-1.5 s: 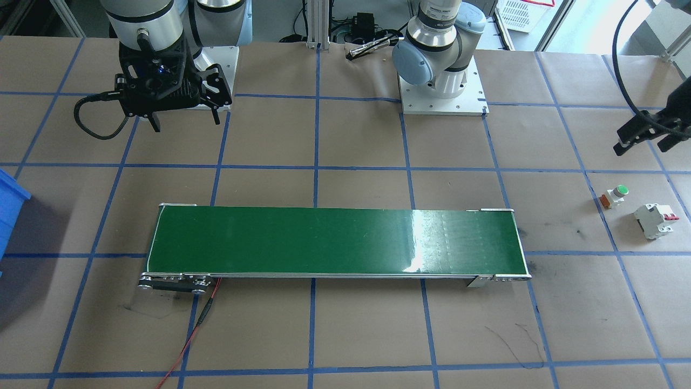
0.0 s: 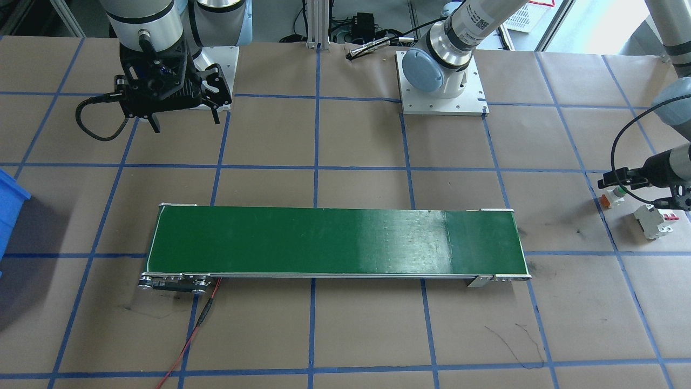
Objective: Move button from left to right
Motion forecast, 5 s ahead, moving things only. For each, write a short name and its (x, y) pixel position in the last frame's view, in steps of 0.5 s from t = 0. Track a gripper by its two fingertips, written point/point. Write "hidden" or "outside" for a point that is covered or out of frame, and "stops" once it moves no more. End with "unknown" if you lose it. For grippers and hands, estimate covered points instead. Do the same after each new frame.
green push button with white body: (614, 197) (614, 197) (615, 195) (618, 189) (588, 197) (551, 207) (528, 220) (515, 235) (499, 237) (482, 238) (459, 237)
robot's left gripper: (636, 184)/(604, 184) (633, 189)/(605, 190) (614, 192)/(614, 192) (618, 187)/(618, 187) (618, 171)/(618, 171) (552, 196)/(552, 196) (522, 216)/(522, 216) (517, 230)/(512, 230) (533, 227)/(496, 227) (526, 207)/(487, 205) (533, 156)/(489, 156)
robot's right gripper: (215, 120)/(160, 128) (215, 120)/(159, 128) (214, 120)/(159, 128) (214, 120)/(159, 128) (215, 119)/(160, 127) (217, 121)/(163, 129) (217, 122)/(162, 130) (217, 123)/(162, 131) (218, 126)/(164, 134) (218, 128)/(164, 136) (221, 139)/(166, 146)

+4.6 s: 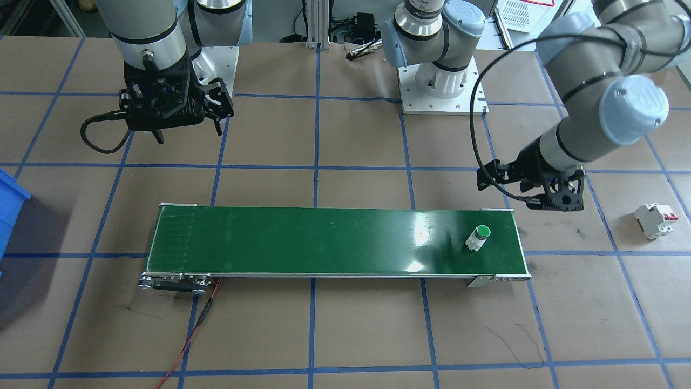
green push button with white body: (477, 238) (452, 237) (426, 237) (401, 237) (379, 237) (358, 237) (331, 236) (296, 236) (266, 239) (237, 243) (188, 242)
robot's left gripper: (523, 189)/(483, 188) (541, 150)/(496, 151) (534, 134)/(489, 135) (528, 128)/(484, 129) (533, 138)/(488, 139) (545, 148)/(499, 150) (546, 149)/(499, 151) (546, 150)/(498, 151) (543, 153)/(496, 154) stops
robot's right gripper: (218, 131)/(163, 139) (225, 144)/(171, 148) (242, 170)/(193, 166) (260, 200)/(220, 184) (261, 217)/(230, 190) (265, 230)/(236, 203) (273, 237)/(245, 210) (280, 239)/(252, 212) (273, 236)/(264, 229) (248, 238)/(248, 238) (197, 247)/(197, 247)

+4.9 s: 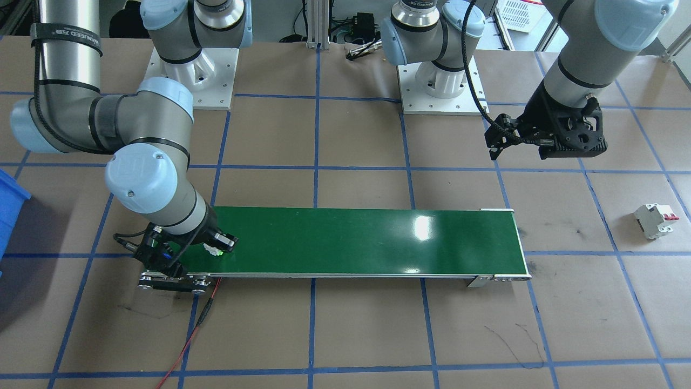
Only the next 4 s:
green push button with white body: (215, 245) (99, 231) (17, 220) hidden hidden hidden hidden hidden hidden
robot's right gripper: (212, 245)/(212, 245) (110, 240)/(110, 240) outside outside outside outside outside (75, 128)/(10, 134) (186, 116)/(123, 117)

